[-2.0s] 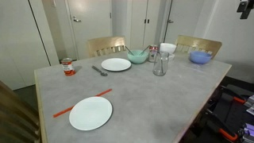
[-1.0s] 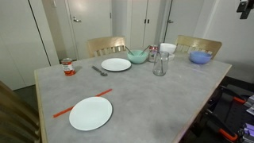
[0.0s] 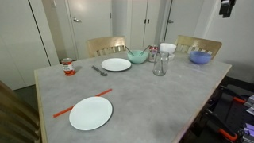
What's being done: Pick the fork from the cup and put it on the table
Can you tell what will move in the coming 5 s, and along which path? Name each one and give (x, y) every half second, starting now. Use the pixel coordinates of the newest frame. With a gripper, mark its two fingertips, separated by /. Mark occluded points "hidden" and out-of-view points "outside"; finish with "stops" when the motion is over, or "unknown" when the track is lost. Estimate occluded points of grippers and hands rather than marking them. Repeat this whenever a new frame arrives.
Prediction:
black robot gripper: (225, 17)/(227, 17) (207, 18)/(211, 19) (191, 23)/(197, 23) (175, 28)/(184, 28) (159, 33)/(170, 33) (152, 39)/(166, 39) (151, 43)/(166, 44) (153, 46)/(164, 47) (157, 48)/(160, 48) (158, 48)/(159, 48) (158, 44)/(160, 44)

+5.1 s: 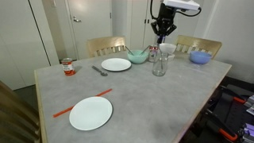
silver fork: (161, 54) (165, 47) (167, 39) (161, 39) (157, 42) (150, 46) (140, 52) (111, 61) (104, 64) (99, 66) (93, 68)
black robot gripper: (158, 43)/(160, 43) (162, 34)/(164, 35) (164, 26)/(166, 26) (158, 23)/(160, 24) (155, 26)/(157, 26) (146, 30)/(148, 30) (132, 35)/(134, 35) (105, 42)/(107, 42) (101, 44)/(103, 45) (99, 46)/(100, 47) (96, 49)/(97, 50)

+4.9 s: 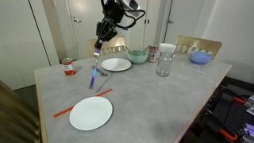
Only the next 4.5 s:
silver fork: (95, 68) (85, 73) (74, 78) (73, 83) (74, 88) (77, 92) (80, 94) (75, 102) stops
black robot gripper: (96, 48)/(98, 49) (92, 54)/(93, 56) (88, 61)/(89, 63) (90, 70)/(91, 72) (92, 77)/(93, 79) (96, 81)/(97, 83) (99, 81)/(101, 84) (99, 78)/(105, 83) (104, 60)/(110, 63) (109, 43)/(115, 43)

